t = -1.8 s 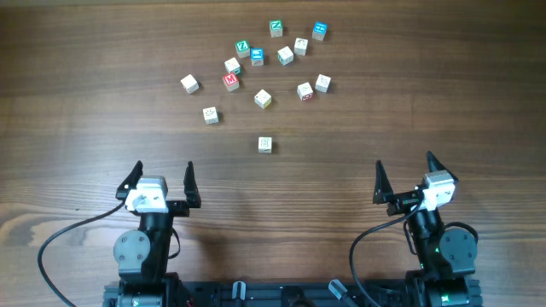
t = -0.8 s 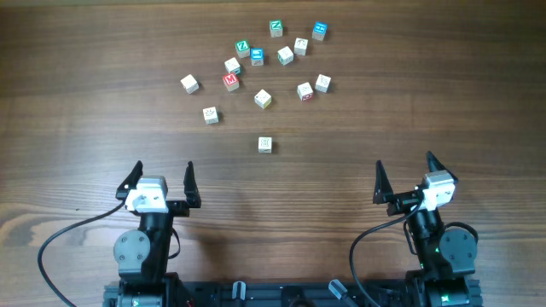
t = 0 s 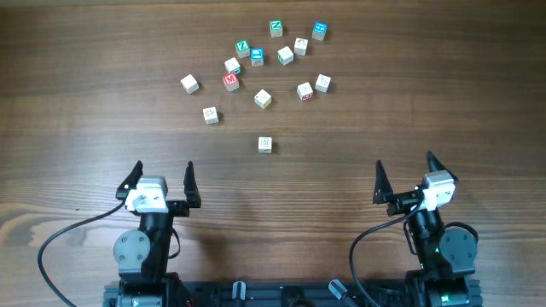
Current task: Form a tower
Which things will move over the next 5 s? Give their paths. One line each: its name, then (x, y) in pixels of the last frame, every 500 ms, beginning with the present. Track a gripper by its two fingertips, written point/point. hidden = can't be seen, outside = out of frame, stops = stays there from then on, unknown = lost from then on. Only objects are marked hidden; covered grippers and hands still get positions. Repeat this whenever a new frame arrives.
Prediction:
robot's left gripper: (141, 163)/(187, 163) (141, 163)/(188, 163) (141, 163)/(188, 163) (141, 163)/(188, 163) (141, 163)/(188, 163) (141, 163)/(188, 163) (141, 163)/(188, 163) (141, 163)/(188, 163) (140, 157)/(188, 159) (111, 140)/(170, 146) (126, 89)/(179, 84)

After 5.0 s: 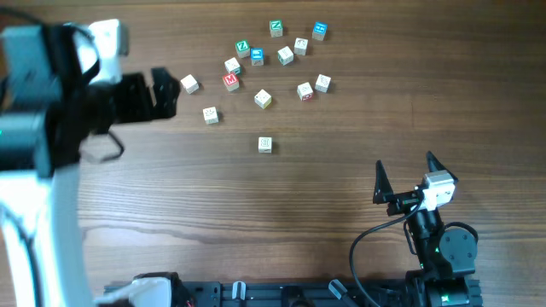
white picture block: (265, 145) (265, 145) (265, 145) (265, 145) (265, 145) (256, 142) (229, 132) (201, 123) (196, 124) (201, 131) (205, 136)
robot's left gripper: (126, 89)/(179, 84) (191, 90)/(191, 90) (237, 100)/(238, 100) (257, 113)/(257, 113) (256, 120)/(268, 119) (260, 141)/(275, 140) (253, 145)/(260, 145) (186, 125)/(196, 122) (194, 129)/(205, 126) (199, 137)/(208, 134) (198, 137)/(209, 134)

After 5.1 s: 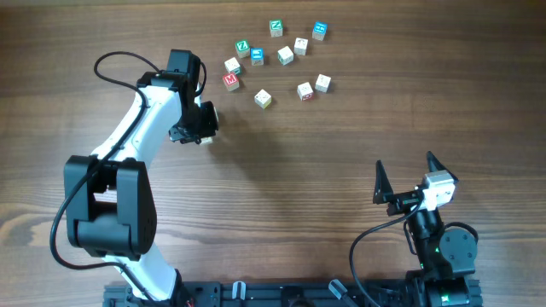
white picture block: (205, 136) (208, 137) (218, 140) (216, 140) stops
robot's left gripper: (198, 137)/(209, 134) (202, 137)/(212, 134) (212, 140)/(224, 138) (209, 140)/(220, 139) (208, 140)/(220, 139) (208, 140)/(220, 139) (208, 140)/(220, 138) (208, 143)/(220, 141) (205, 139)/(219, 137) (205, 138)/(220, 136) (207, 141)/(218, 140)

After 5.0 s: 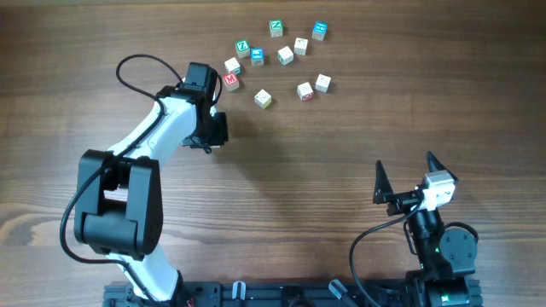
robot's left gripper: (207, 141)/(218, 140) (203, 142)/(217, 141) (203, 143)/(216, 142) (201, 143)/(219, 141) (193, 144)/(226, 141) (186, 136)/(224, 133) (184, 108)/(224, 103) (186, 109)/(226, 104) (185, 110)/(223, 106) (197, 113)/(225, 110) (197, 131)/(222, 129)

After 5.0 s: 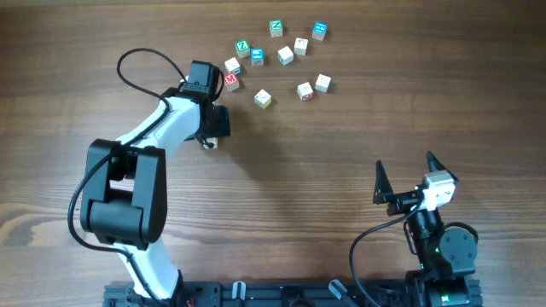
robot's left gripper: (197, 131)/(222, 129) (201, 140)/(221, 138) (206, 140)/(217, 139) (207, 138)/(221, 137) (208, 139)/(220, 140) (202, 129)/(227, 129) (201, 111)/(222, 107) (205, 113)/(218, 111) stops

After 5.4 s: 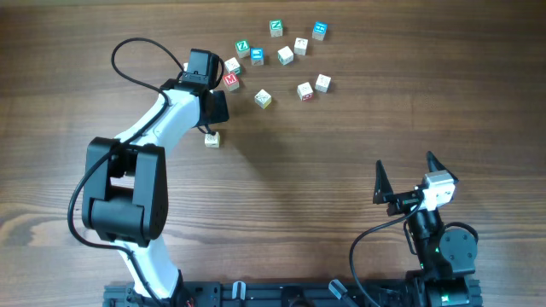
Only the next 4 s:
robot's left gripper: (201, 115)/(218, 112) (200, 115)/(219, 112) (202, 117)/(218, 114) (204, 113)/(217, 110) (201, 104)/(211, 102) (196, 112)/(208, 110) (200, 122)/(210, 120) (201, 137)/(211, 136) (202, 143)/(213, 142)

